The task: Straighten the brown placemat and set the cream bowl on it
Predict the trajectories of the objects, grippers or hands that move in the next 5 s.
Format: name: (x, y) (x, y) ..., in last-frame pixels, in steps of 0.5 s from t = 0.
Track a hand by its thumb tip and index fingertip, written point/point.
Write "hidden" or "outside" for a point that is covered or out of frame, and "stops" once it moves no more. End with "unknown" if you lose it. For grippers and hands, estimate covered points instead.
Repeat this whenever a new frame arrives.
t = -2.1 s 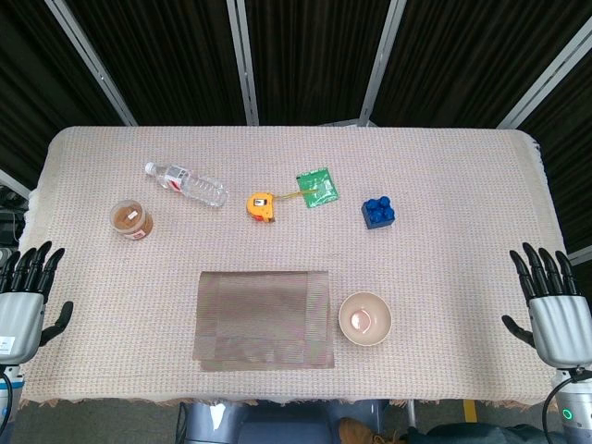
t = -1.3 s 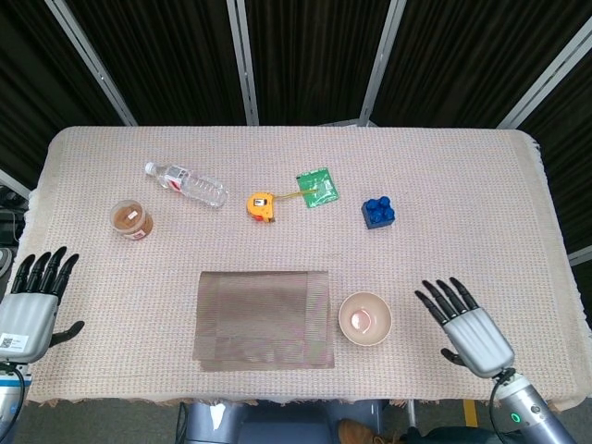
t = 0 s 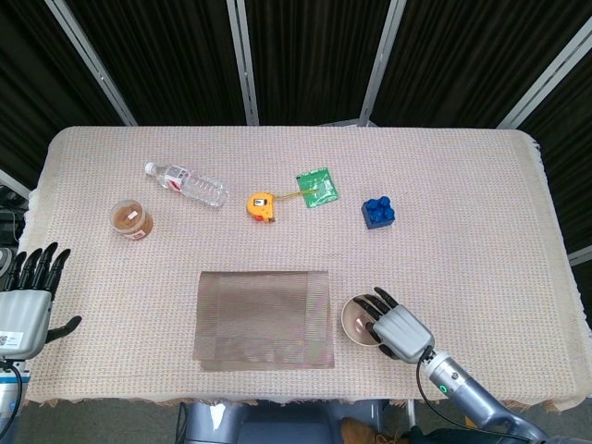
cream bowl: (367, 320) (376, 297) (453, 235) stops
left robot hand: (80, 319)/(68, 251) (80, 319)/(68, 251) (80, 319)/(69, 251) (83, 321)/(72, 252) (91, 325)/(83, 257) (125, 342)/(130, 286) (174, 358)/(183, 340) (189, 356)/(198, 341) (189, 359)/(197, 344) (192, 360)/(198, 348) (196, 358)/(197, 351)
right robot hand: (381, 347)/(368, 327) (386, 326)/(380, 308) (451, 264)/(454, 252) (458, 268)/(458, 239) (465, 280)/(461, 225) (495, 302)/(493, 236) (497, 315)/(506, 249) (497, 315)/(508, 247) (495, 315)/(507, 248) (495, 315)/(509, 247) (498, 313)/(514, 245)

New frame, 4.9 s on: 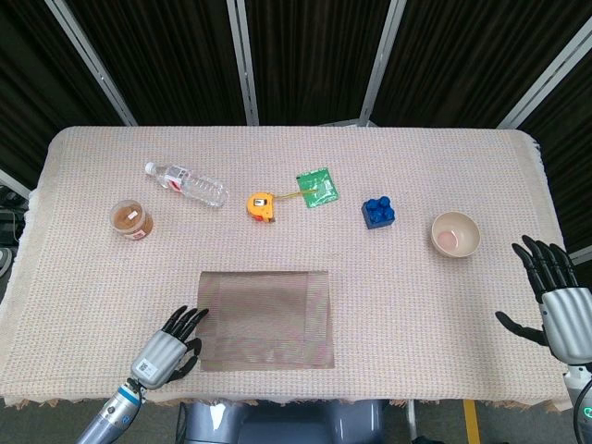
brown placemat: (264, 320) (264, 320) (265, 319) (264, 315) (262, 295) (260, 273) stops
left robot hand: (195, 358)/(197, 352) (197, 356)/(199, 351) (211, 329)/(213, 323) (214, 274)/(215, 268) (186, 225)/(188, 207) (151, 215)/(150, 175) (115, 238)/(109, 190) (84, 278)/(76, 223) (83, 298)/(74, 233) stops
right robot hand: (498, 314)/(513, 245) (500, 313)/(517, 244) (500, 311)/(518, 243) (500, 309)/(516, 241) (498, 305)/(512, 239) (490, 310)/(498, 245) (460, 332)/(448, 271) (407, 355)/(368, 305) (359, 360)/(312, 321) (334, 361)/(285, 326) (328, 360)/(280, 324)

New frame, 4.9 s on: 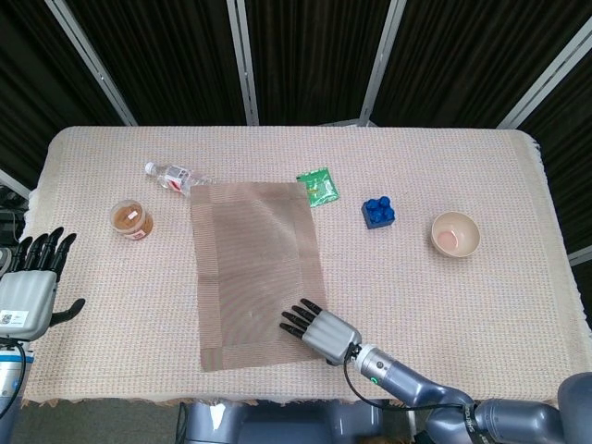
brown placemat: (261, 274) (260, 273) (259, 272) (259, 272) (262, 275) (270, 286) (307, 308) (348, 306) (357, 298) stops
left robot hand: (83, 301)/(75, 235) (83, 301)/(75, 236) (84, 302)/(76, 236) (85, 302)/(77, 237) (86, 302)/(79, 238) (86, 303)/(79, 238) (90, 306)/(84, 242) (91, 308)/(85, 242) (89, 309)/(84, 243) (119, 310)/(124, 248) (188, 311)/(211, 263)
right robot hand: (328, 361)/(280, 325) (326, 357)/(281, 321) (325, 353)/(285, 318) (321, 349)/(291, 322) (320, 349)/(309, 339) (330, 357)/(321, 348) (385, 351)/(375, 341) (427, 313)/(418, 304) (433, 292)/(413, 271) (473, 299)/(467, 245) (492, 313)/(508, 245)

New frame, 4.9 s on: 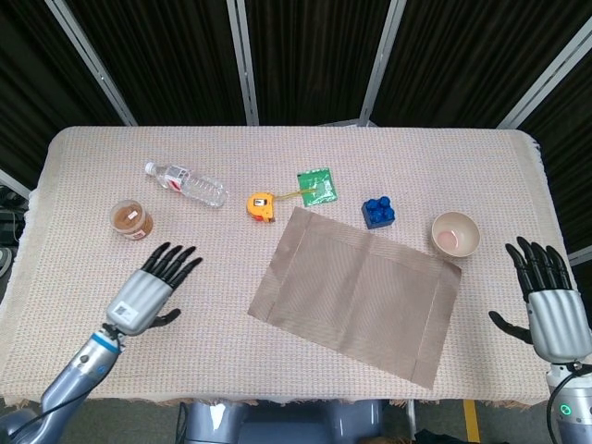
brown placemat: (357, 296) (357, 296) (357, 296) (357, 296) (358, 296) (357, 296) (346, 296) (325, 307) (301, 328) (293, 339) (288, 346)
left robot hand: (179, 311)/(201, 259) (227, 312)/(250, 281) (240, 318)/(262, 292) (247, 317)/(268, 295) (255, 315)/(271, 299) (263, 310)/(272, 303) (251, 303)/(256, 298) (225, 311)/(230, 307) (200, 342)/(205, 338) (197, 370)/(203, 365) (194, 391)/(214, 369)
right robot hand: (491, 314)/(507, 245) (497, 310)/(512, 242) (498, 308)/(516, 240) (499, 307)/(518, 239) (499, 308)/(518, 239) (499, 308)/(518, 239) (497, 310)/(517, 241) (495, 312)/(515, 243) stops

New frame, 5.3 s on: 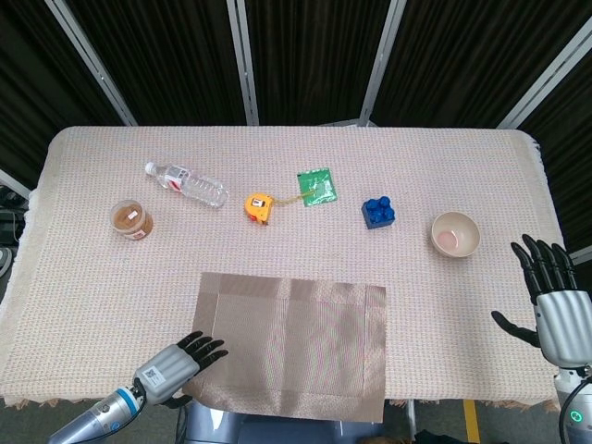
brown placemat: (287, 347) (286, 347) (286, 347) (286, 347) (286, 347) (286, 347) (286, 347) (287, 349) (288, 345) (294, 336) (301, 322)
left robot hand: (190, 398)/(227, 352) (151, 330)/(168, 275) (107, 293)/(107, 236) (88, 281)/(81, 223) stops
right robot hand: (493, 313)/(512, 244) (488, 314)/(500, 246) (440, 320)/(427, 263) (382, 305)/(360, 263) (346, 294)/(329, 264) (335, 300)/(320, 274) (333, 302)/(320, 278) (332, 302)/(322, 281) (331, 297)/(327, 284) (332, 286)/(329, 275) (338, 271)/(336, 263)

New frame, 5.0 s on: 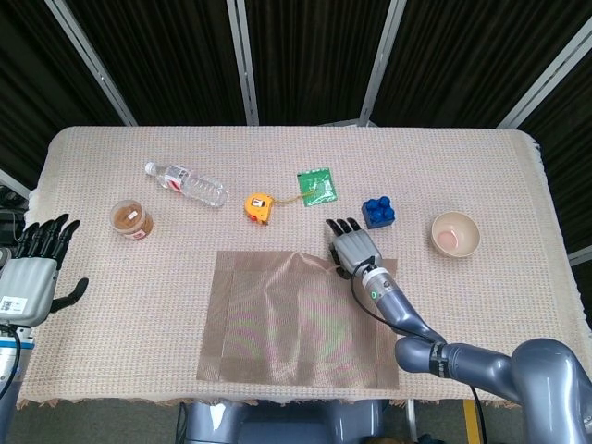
right robot hand: (339, 270)/(337, 262) (331, 265)/(330, 257) (331, 258)/(328, 243) (345, 249)/(331, 204) (410, 246)/(401, 210) (452, 257)/(446, 230) (456, 263)/(451, 238) (453, 265)/(447, 242) (450, 265)/(444, 243) (450, 264)/(446, 245) (444, 257)/(445, 248)

